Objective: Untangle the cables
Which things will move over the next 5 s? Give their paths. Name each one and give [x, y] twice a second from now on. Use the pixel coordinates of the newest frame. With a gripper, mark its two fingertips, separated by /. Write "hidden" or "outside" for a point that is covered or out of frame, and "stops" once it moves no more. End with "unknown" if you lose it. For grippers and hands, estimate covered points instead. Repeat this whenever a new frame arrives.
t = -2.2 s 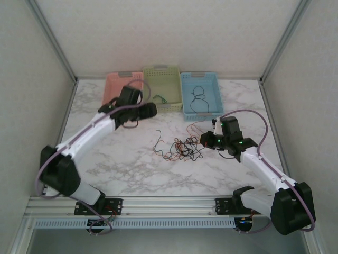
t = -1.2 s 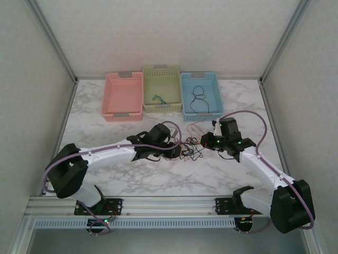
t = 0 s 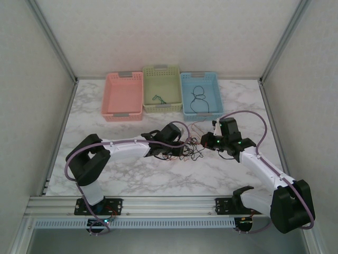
red cable: [193, 135] [194, 136] [196, 137] [200, 138] [203, 140] [208, 135] [202, 112] [165, 87] [132, 80] [125, 94] [128, 101]
red cable: [175, 150] [172, 147] [146, 144] [126, 140] [106, 136] [124, 139] [129, 143] stops
black cable: [186, 149] [186, 150] [182, 151] [153, 153] [123, 156] stops
green cable: [168, 148] [166, 150] [161, 149] [138, 145] [115, 141] [135, 146] [141, 149] stops
robot's left gripper: [183, 152]/[183, 152] [165, 141]/[165, 141] [119, 134]/[119, 134] [95, 121]/[95, 121] [92, 111]/[93, 110] [121, 124]/[121, 124] [122, 135]/[122, 135] [109, 135]/[109, 135] [106, 138]/[106, 138] stops
robot's right gripper: [201, 141]/[201, 141] [204, 140]/[204, 140] [215, 143]/[215, 143] [223, 147]/[223, 147] [224, 148]/[224, 148] [220, 139]/[220, 139] [208, 102]/[208, 102] [163, 71]/[163, 71] [128, 61]/[128, 61] [124, 87]/[124, 87] [122, 77]/[122, 77]

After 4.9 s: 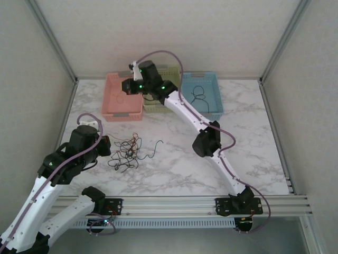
red cable: [123, 97] [149, 118] [171, 135] [177, 138] [177, 140] [177, 140] [177, 140] [176, 142] [168, 141] [153, 128] [133, 106]
robot's right gripper: [122, 86]/[122, 86] [137, 50]/[137, 50] [165, 95]/[165, 95] [190, 143]/[190, 142] [180, 137]/[182, 137] [174, 141]/[181, 140] [176, 144]/[184, 144] [177, 144]/[183, 145] [177, 145]/[177, 145] [171, 128]/[172, 128] [147, 98]/[148, 98]

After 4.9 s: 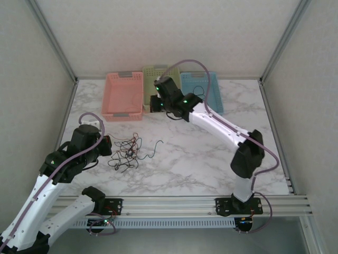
red cable: [137, 107] [117, 98] [123, 106] stops
red cable: [127, 142] [127, 142] [127, 142] [127, 142] [127, 142] [128, 142] [132, 143] [136, 144] [148, 143] [147, 145] [135, 137]
black cable: [124, 157] [124, 157] [124, 157] [124, 157] [124, 157] [125, 157] [130, 156] [136, 155] [166, 150] [176, 152] [180, 152]
green cable: [141, 149] [141, 149] [141, 149] [141, 149] [141, 149] [143, 148] [151, 146] [159, 144] [193, 144] [204, 147] [207, 148]
robot's left gripper: [108, 139]/[108, 139] [108, 139]/[108, 139] [108, 139]/[108, 139] [109, 139]/[109, 139] [110, 140]/[110, 140] [110, 139]/[110, 139] [110, 139]/[110, 139] [109, 139]/[109, 139] [98, 138]/[98, 138] [89, 139]/[89, 139] [68, 126]/[68, 126]
robot's right gripper: [154, 103]/[154, 103] [128, 89]/[129, 89] [123, 97]/[134, 97] [136, 84]/[148, 84] [162, 135]/[173, 135] [151, 145]/[158, 145] [155, 149]/[160, 150] [170, 140]/[170, 140] [219, 143]/[219, 144] [237, 147]/[238, 147] [241, 150]/[241, 150]

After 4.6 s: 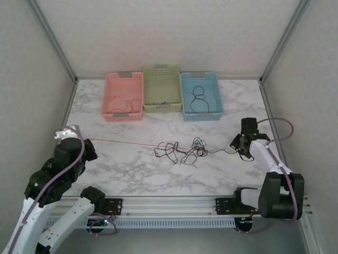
red cable: [147, 145] [132, 135] [116, 126] [115, 110] [156, 123] [154, 131] [152, 140] [151, 148] stops
black cable: [177, 152] [180, 152] [183, 152] [183, 151] [186, 151] stops
robot's left gripper: [86, 140]/[86, 140] [57, 120]/[57, 120] [37, 101]/[38, 101] [28, 71]/[28, 71] [106, 106]/[106, 106] [119, 142]/[125, 141] [142, 125]/[156, 126] [180, 138]/[191, 144] [186, 140]/[194, 145] [185, 143]/[190, 146] [186, 143]/[186, 143]
robot's right gripper: [239, 148]/[240, 149] [242, 150]/[242, 150] [245, 150]/[245, 150] [247, 151]/[247, 151] [246, 151]/[246, 151] [244, 150]/[245, 150] stops

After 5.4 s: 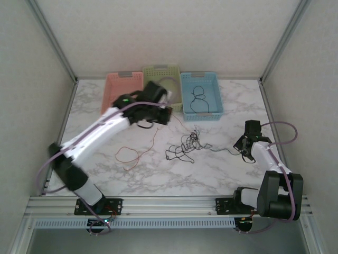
red cable: [147, 143] [128, 140] [127, 145] [127, 148] [128, 151] [129, 150] [128, 144] [124, 132] [118, 101] [116, 79] [119, 80]
robot's left gripper: [170, 118]/[170, 118] [119, 101]/[119, 101] [123, 120]/[123, 120] [115, 149]/[120, 148] [114, 151]/[128, 145] [119, 149]/[129, 146] [124, 147]/[124, 147] [122, 118]/[122, 118] [113, 68]/[113, 68] [104, 45]/[104, 45] [105, 38]/[105, 38]

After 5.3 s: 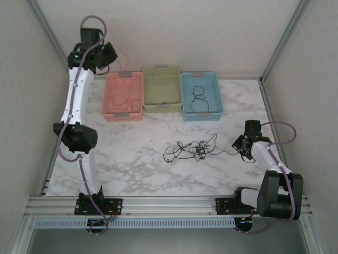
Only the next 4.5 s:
red cable: [121, 80] [124, 88] [127, 97] [129, 103] stops
black cable: [187, 151] [187, 151] [187, 151] [187, 151] [185, 150] [156, 140] [131, 140] [122, 149] stops
green cable: [212, 148] [211, 147] [210, 147] [209, 147] [209, 147] [199, 146] [192, 147] [187, 147] [174, 141] [163, 147]
robot's left gripper: [118, 56]/[118, 56] [125, 99]/[132, 94] [118, 101]/[128, 94] [160, 152]/[172, 153] [169, 152]/[169, 152] [121, 127]/[121, 127] [101, 133]/[101, 133] [93, 137]/[94, 137] [101, 139]/[101, 139] [101, 139]/[102, 139]
robot's right gripper: [240, 149]/[241, 149] [240, 149]/[241, 149] [239, 148]/[239, 148] [236, 147]/[237, 148] [236, 147]/[237, 148] [238, 148]/[238, 148] [240, 149]/[240, 149] [238, 144]/[239, 144] [210, 130]/[210, 130] [194, 138]/[194, 138]

